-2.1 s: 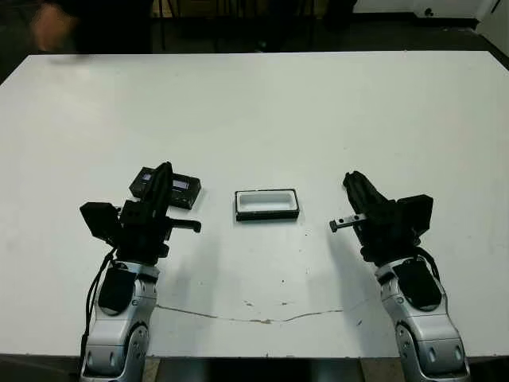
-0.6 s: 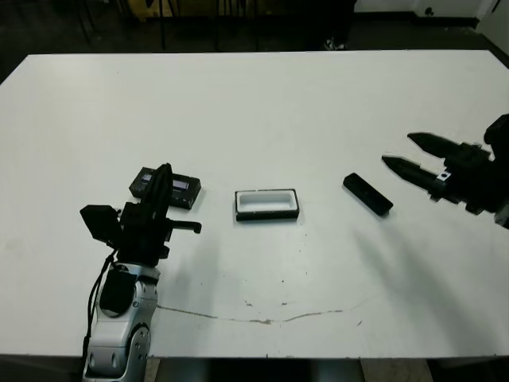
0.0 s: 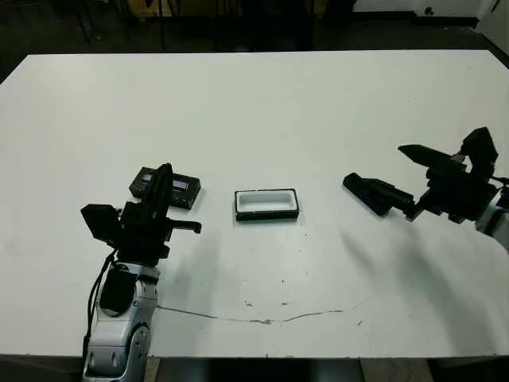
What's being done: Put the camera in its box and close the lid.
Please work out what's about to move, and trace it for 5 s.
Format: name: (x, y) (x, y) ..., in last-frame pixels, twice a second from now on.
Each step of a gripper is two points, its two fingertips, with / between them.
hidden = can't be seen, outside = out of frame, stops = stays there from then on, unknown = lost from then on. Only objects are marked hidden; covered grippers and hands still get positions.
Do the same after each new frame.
black pocket camera: (367, 194) (367, 194) (367, 194) (367, 194) (368, 194) (368, 193) (369, 180) (358, 143) (306, 168) (266, 189) (271, 198)
right gripper: (359, 179)/(398, 147) (350, 187)/(390, 162) (351, 202)/(389, 179) (348, 210)/(388, 187) (356, 205)/(384, 191) (365, 200)/(380, 194) (366, 193)/(382, 185) (356, 159)/(373, 147) (312, 180)/(321, 163) (278, 199)/(280, 178) (284, 208)/(286, 185)

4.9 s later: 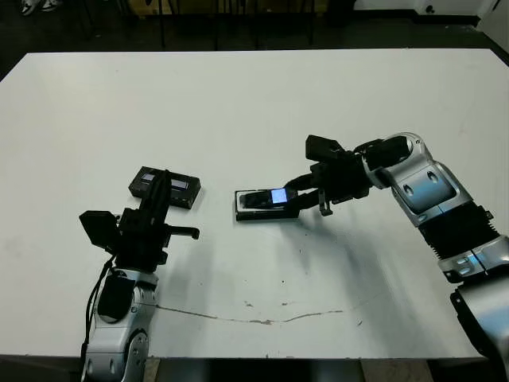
left gripper: (165, 170)/(169, 170) (165, 171)/(169, 171) (165, 172)/(169, 172) (165, 172)/(169, 172) (165, 172)/(169, 172) (143, 124)/(148, 127) (114, 64)/(121, 70) (139, 89)/(144, 95) (166, 141)/(169, 146) (157, 160)/(160, 165) (150, 166)/(152, 172)
right gripper: (283, 208)/(285, 185) (288, 207)/(289, 185) (274, 208)/(278, 187) (289, 197)/(289, 162) (303, 187)/(300, 137) (315, 180)/(318, 141) (326, 175)/(338, 152) (333, 170)/(342, 160) (334, 171)/(339, 166) (332, 181)/(337, 174) (334, 181)/(339, 175)

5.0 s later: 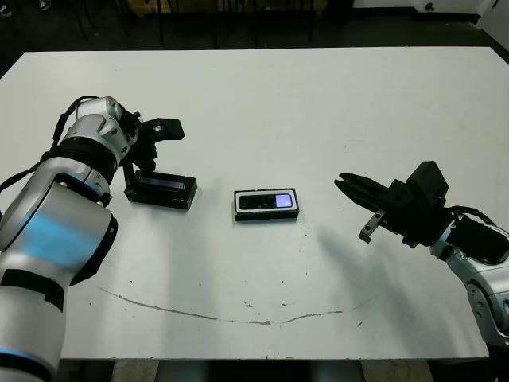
black box lid: (161, 189) (158, 199) (156, 206) (156, 217) (163, 229) stops
left gripper: (150, 166)/(152, 172) (143, 180)/(145, 185) (135, 191)/(137, 197) (132, 207)/(133, 213) (142, 218)/(142, 225) (125, 203)/(127, 209) (106, 154)/(113, 158) (117, 156)/(144, 169) (130, 184)/(175, 209) (136, 200)/(184, 225) (138, 208)/(186, 234)
right gripper: (334, 181)/(339, 175) (335, 181)/(340, 176) (335, 183)/(340, 176) (335, 184)/(340, 178) (336, 185)/(341, 179) (336, 184)/(341, 178) (336, 187)/(341, 181) (336, 188)/(341, 183) (336, 191)/(341, 186) stops

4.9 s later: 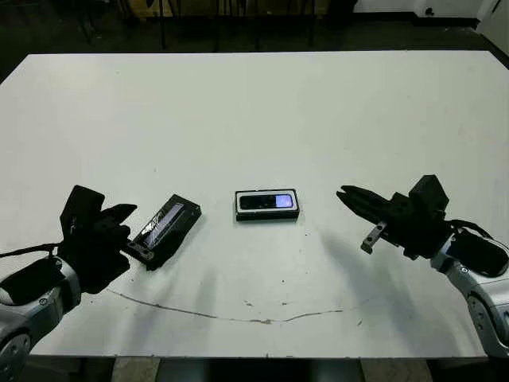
black box lid: (165, 230) (165, 230) (165, 230) (165, 230) (165, 230) (162, 223) (157, 151) (191, 139) (228, 162) (240, 183) (247, 197)
left gripper: (137, 206)/(185, 232) (145, 216)/(191, 243) (140, 222)/(187, 246) (141, 227)/(186, 249) (142, 231)/(183, 248) (136, 230)/(173, 241) (123, 162)/(163, 180) (158, 134)/(184, 165) (199, 153)/(215, 183) (213, 175)/(224, 203) (222, 187)/(228, 217)

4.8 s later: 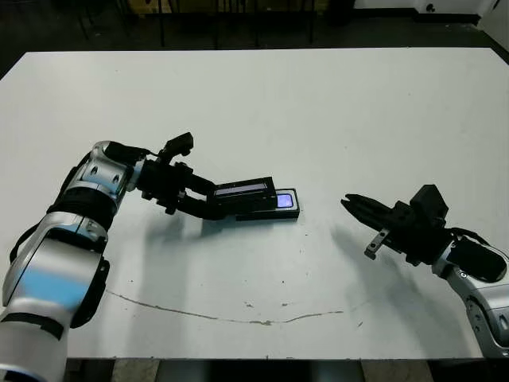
black box lid: (243, 196) (253, 198) (262, 200) (269, 200) (274, 202) (272, 203) (269, 203) stops
left gripper: (218, 187)/(225, 216) (228, 188)/(233, 219) (236, 189)/(241, 221) (242, 189)/(247, 221) (247, 189)/(253, 221) (247, 189)/(251, 222) (244, 182)/(245, 224) (202, 183)/(206, 230) (197, 142)/(221, 173) (244, 151)/(263, 162) (244, 170)/(251, 173)

